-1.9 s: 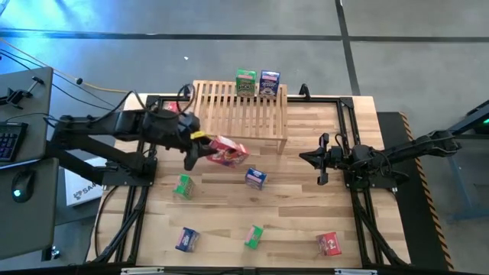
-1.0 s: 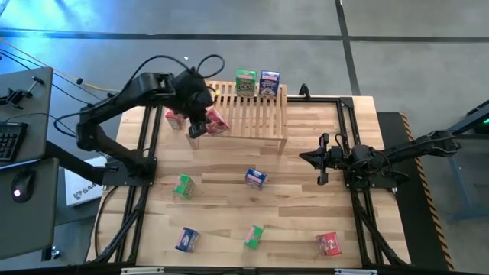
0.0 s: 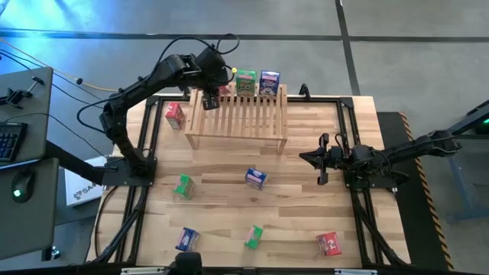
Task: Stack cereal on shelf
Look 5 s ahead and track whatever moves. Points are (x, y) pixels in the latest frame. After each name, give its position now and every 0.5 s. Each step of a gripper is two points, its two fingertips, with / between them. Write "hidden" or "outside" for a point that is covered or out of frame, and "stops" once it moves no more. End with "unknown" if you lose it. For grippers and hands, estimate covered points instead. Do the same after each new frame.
robot's left gripper: (215, 82)/(217, 89) (214, 76)/(216, 88) (214, 71)/(217, 82) (209, 87)/(210, 88) (209, 82)/(210, 82) (209, 79)/(210, 80) (213, 91)/(214, 92) (216, 90)/(216, 90) (214, 88)/(214, 89) (219, 95)/(220, 96) (228, 113)/(228, 113)

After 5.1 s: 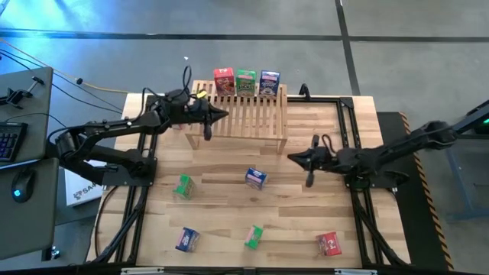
blue cereal box: (256, 179) (256, 179) (256, 179) (256, 179) (254, 184) (251, 148) (257, 128) (264, 108) (268, 96) stops
robot's left gripper: (229, 114)/(229, 114) (225, 118)/(225, 118) stops
robot's right gripper: (287, 156)/(287, 156) (261, 178)/(264, 167) (248, 180)/(257, 165) (250, 182)/(257, 171) (251, 186)/(254, 180) (250, 152)/(250, 144) (268, 105)/(269, 98) (267, 102)/(268, 93) (262, 100)/(265, 87) (274, 99)/(276, 90) (274, 112)/(275, 111)

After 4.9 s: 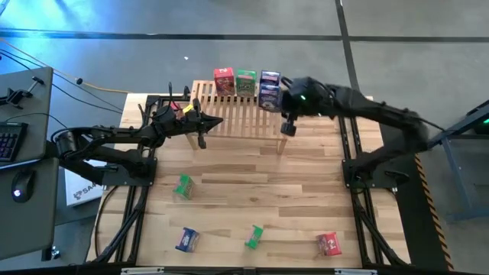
robot's left gripper: (223, 119)/(223, 119) (223, 118)/(223, 118) (223, 116)/(223, 116) (223, 115)/(224, 115) (224, 115)/(224, 115) (223, 115)/(223, 115) (223, 114)/(223, 114) (224, 114)/(224, 114) (224, 113)/(224, 113) (224, 115)/(224, 115) (223, 109)/(223, 109)
robot's right gripper: (275, 109)/(275, 107) (275, 121)/(275, 120) (277, 120)/(277, 120) (276, 120)/(276, 120) (275, 119)/(275, 119) (275, 119)/(275, 119) (274, 113)/(274, 113) (274, 109)/(274, 109) (273, 108)/(273, 108) (275, 134)/(275, 134) (287, 155)/(287, 155)

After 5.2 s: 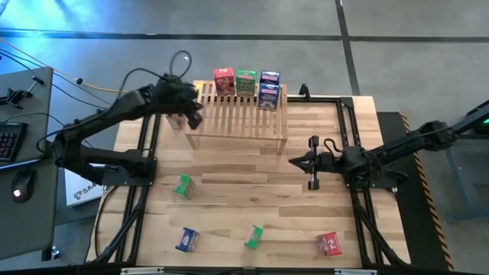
red cereal box: (175, 116) (175, 116) (175, 116) (175, 116) (175, 116) (175, 112) (178, 102) (189, 91) (211, 98) (219, 96) (221, 95)
robot's left gripper: (202, 106)/(202, 106) (170, 104)/(174, 106) (166, 108)/(177, 112) (167, 107)/(177, 111) (167, 108)/(178, 112) (170, 107)/(176, 110) (162, 83)/(168, 86) (172, 69)/(175, 76) (206, 90)/(207, 97) (216, 87)/(217, 97) (217, 83)/(218, 95)
robot's right gripper: (289, 161)/(289, 161) (290, 164)/(290, 164) (290, 167)/(290, 167) (292, 172)/(292, 172) stops

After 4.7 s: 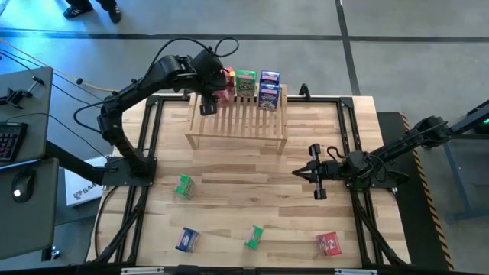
robot's left gripper: (216, 86)/(217, 97) (216, 78)/(218, 89) (202, 98)/(203, 102) (210, 97)/(211, 98) (212, 94)/(213, 95) (210, 101)/(210, 102) (213, 108)/(213, 108) (215, 119)/(215, 119) (214, 123)/(214, 123) stops
robot's right gripper: (293, 173)/(293, 173) (293, 173)/(293, 173) (292, 174)/(292, 174) (292, 173)/(292, 173) (292, 173)/(292, 173) (292, 174)/(292, 174) (288, 168)/(288, 168) (274, 167)/(274, 166) (263, 201)/(259, 188) (266, 236)/(256, 222) (261, 242)/(249, 229)

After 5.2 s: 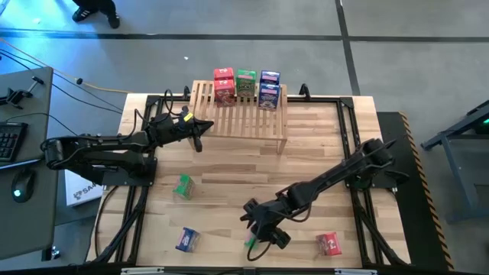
green cereal box: (254, 237) (254, 237) (243, 217) (231, 197) (236, 125) (241, 105) (242, 103) (246, 99) stops
robot's right gripper: (260, 241)/(248, 228) (257, 241)/(248, 230) (253, 238)/(248, 232) (236, 194)/(233, 187) (238, 128)/(237, 120) (244, 107)/(244, 100) (245, 105)/(246, 98) (246, 103)/(248, 93) (243, 99)/(245, 87) (259, 109)/(260, 107) (253, 104)/(253, 104)

